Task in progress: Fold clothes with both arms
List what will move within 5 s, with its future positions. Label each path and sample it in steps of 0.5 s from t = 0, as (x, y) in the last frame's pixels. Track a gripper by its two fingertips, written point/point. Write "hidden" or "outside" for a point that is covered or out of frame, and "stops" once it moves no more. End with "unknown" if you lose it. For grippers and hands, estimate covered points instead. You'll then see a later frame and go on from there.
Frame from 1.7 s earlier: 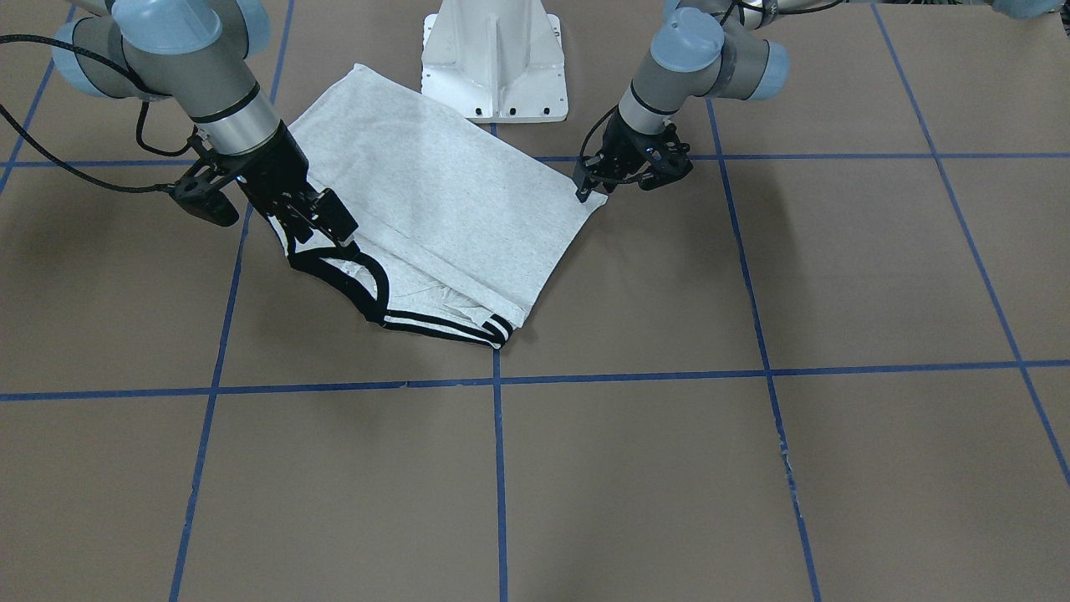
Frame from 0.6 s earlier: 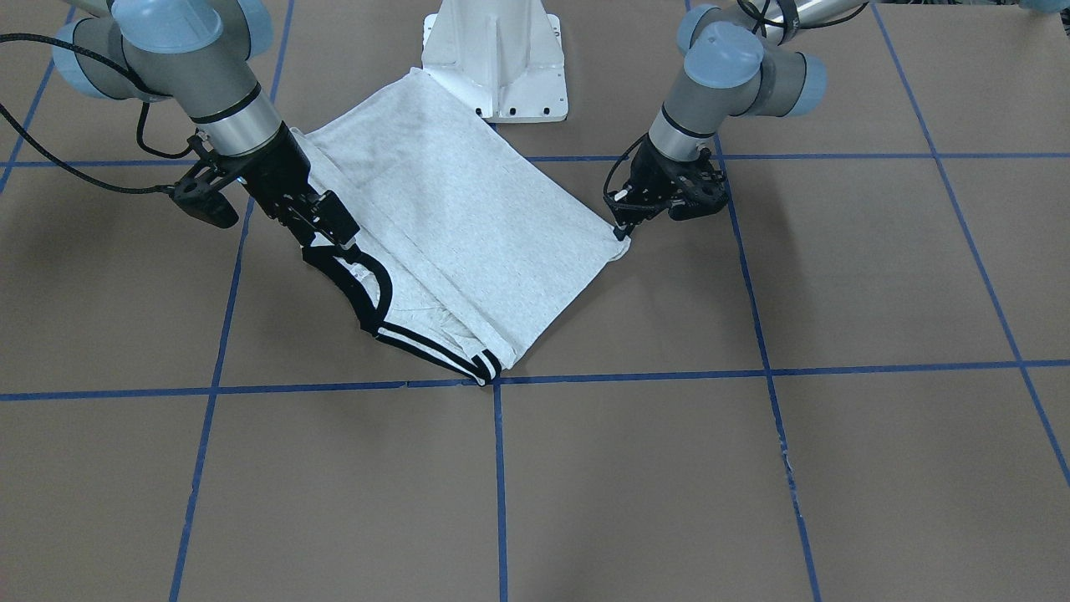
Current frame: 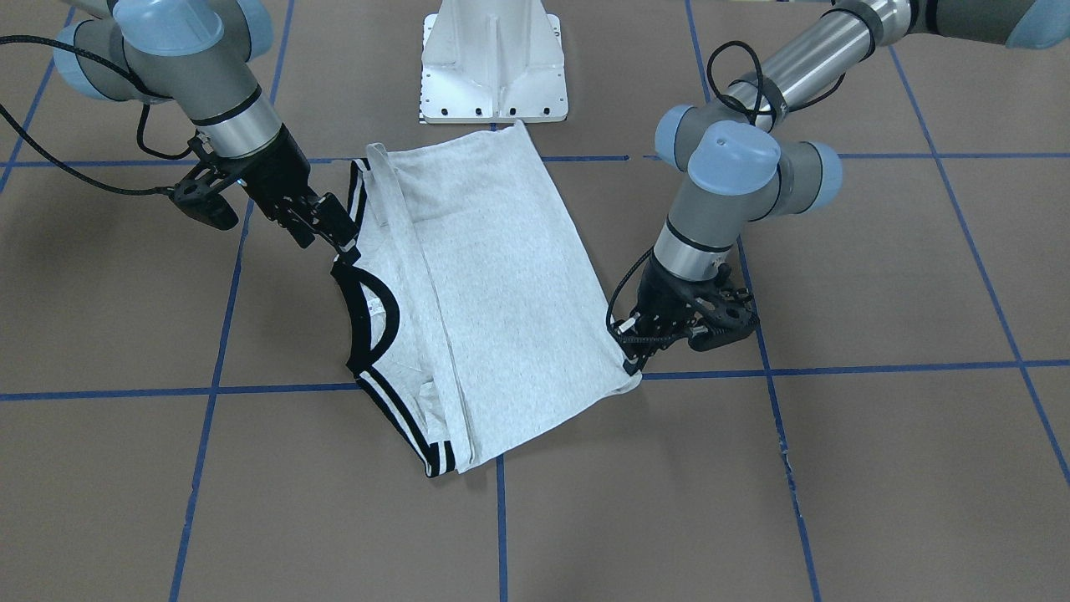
grey T-shirt with black trim: (480, 301) (482, 314) (485, 326) (487, 336) stops
robot's left gripper: (630, 370)/(630, 370) (607, 460)/(606, 460) (627, 468)/(608, 474) (662, 439)/(639, 444) (682, 420)/(658, 424) (692, 410)/(668, 414) stops
robot's right gripper: (354, 262)/(312, 247) (359, 261)/(316, 246) (374, 270)/(330, 256) (445, 267)/(392, 255) (467, 227)/(409, 231) (470, 206)/(414, 213) (456, 193)/(402, 199) (449, 189)/(397, 195) (445, 186)/(393, 193) (449, 187)/(398, 194) (434, 189)/(383, 194)

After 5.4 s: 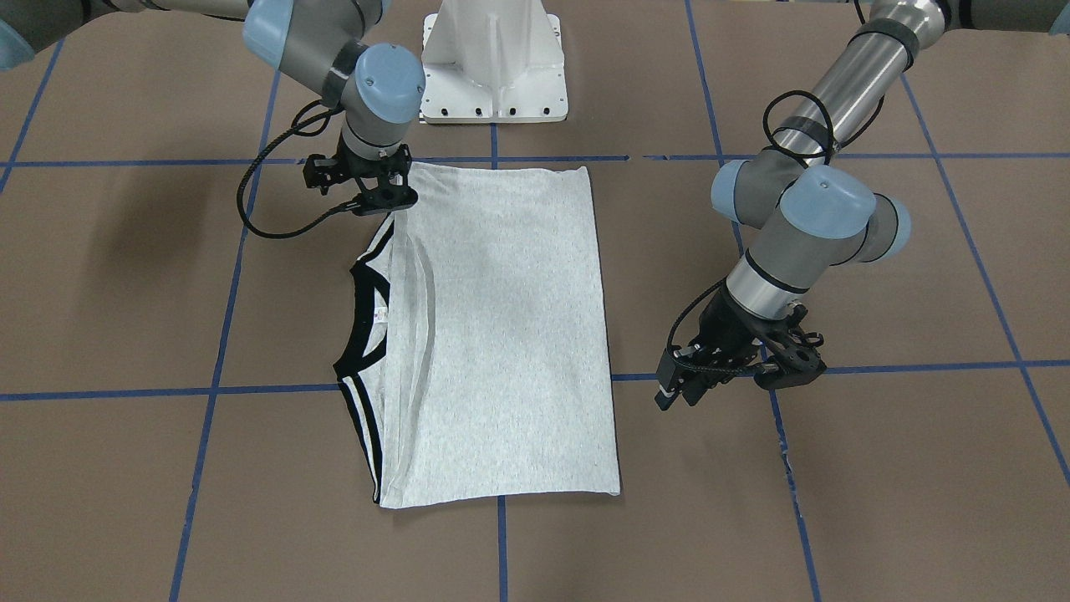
robot's left gripper: (687, 403)/(661, 407) (684, 401)/(658, 404) (684, 400)/(657, 403) (690, 393)/(664, 396) (690, 392)/(664, 395) (689, 391)/(663, 394) (689, 391)/(663, 394) (689, 391)/(663, 394) (688, 389)/(661, 391) (691, 384)/(664, 387) (694, 380)/(667, 383)
robot's right gripper: (378, 183)/(325, 190) (378, 189)/(323, 198) (419, 249)/(363, 260) (407, 299)/(349, 309) (378, 323)/(316, 332) (438, 273)/(379, 267) (470, 225)/(428, 208) (445, 194)/(410, 174) (442, 189)/(408, 168) (437, 201)/(403, 180) (434, 203)/(413, 189)

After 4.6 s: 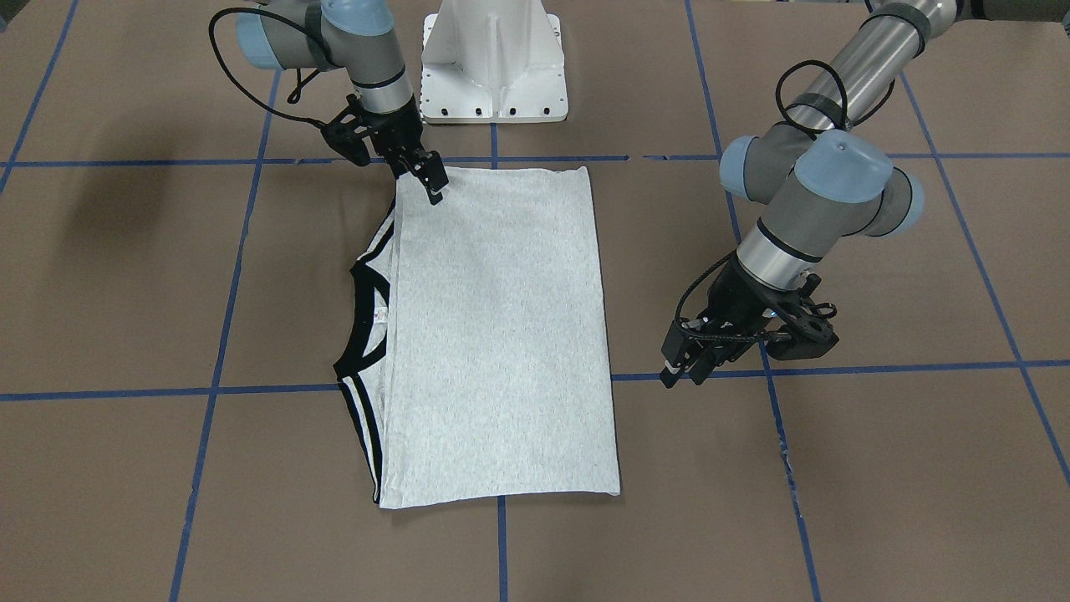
grey T-shirt with black trim: (487, 336) (487, 335) (487, 333) (486, 331) (485, 329) (484, 326) (483, 324) (483, 324) (483, 324) (483, 324) (485, 314)
robot's left gripper: (692, 382)/(665, 385) (694, 380)/(667, 382) (690, 373)/(663, 376) (640, 269)/(618, 271) (603, 186)/(584, 192) (589, 162)/(570, 171) (585, 155)/(565, 165) (587, 158)/(566, 167) (587, 160)/(568, 169) (579, 165)/(575, 167) (575, 161)/(574, 162)
robot's right gripper: (436, 203)/(403, 181) (432, 202)/(417, 192) (429, 193)/(426, 191) (428, 184)/(425, 182) stops

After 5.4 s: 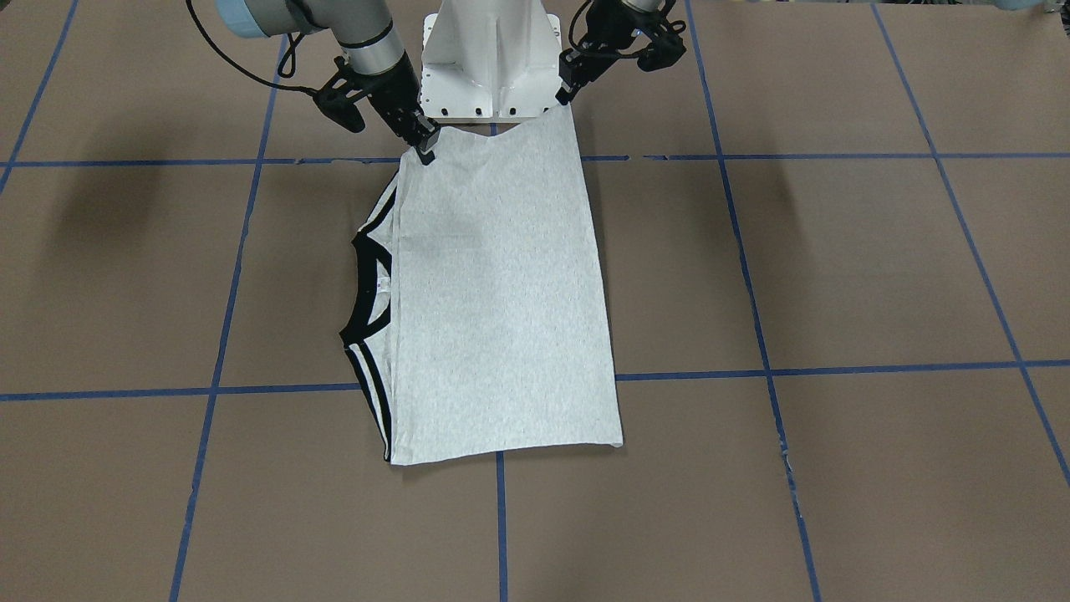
grey T-shirt with black trim: (488, 298) (490, 302) (493, 306) (495, 311) (496, 320) (496, 329) (496, 334) (495, 339) stops
robot's left gripper: (559, 104)/(558, 104) (558, 75)/(558, 75) (567, 121)/(566, 121) (589, 191)/(588, 191) (595, 228)/(594, 228) (613, 269)/(612, 269) (620, 302)/(619, 303) (651, 342)/(634, 347) (681, 366)/(645, 376) (696, 369)/(655, 373) (849, 387)/(797, 377)
robot's right gripper: (428, 162)/(425, 160) (418, 121)/(415, 119) (412, 183)/(409, 181) (412, 245)/(409, 242) (421, 288)/(418, 285) (430, 328)/(427, 325) (440, 358)/(437, 354) (437, 396)/(422, 380) (395, 453)/(356, 411) (368, 444)/(321, 411) (212, 431)/(148, 425)

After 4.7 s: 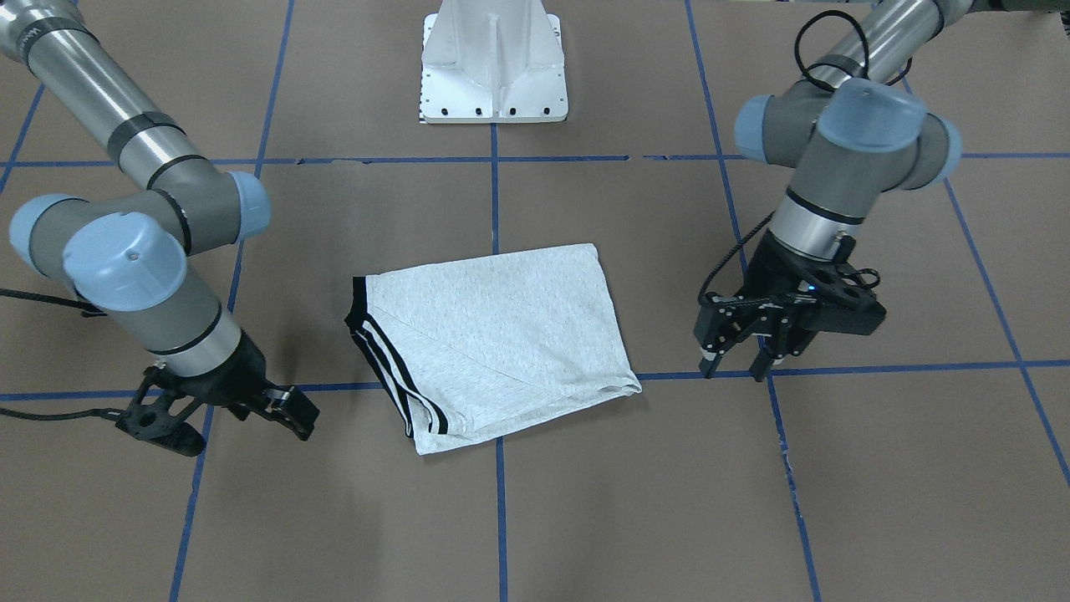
robot's left gripper: (751, 379)/(704, 376) (960, 398)/(892, 381) outside outside outside outside outside outside outside outside outside
robot's right gripper: (312, 434)/(256, 415) (101, 422)/(34, 422) outside outside outside outside outside outside stops

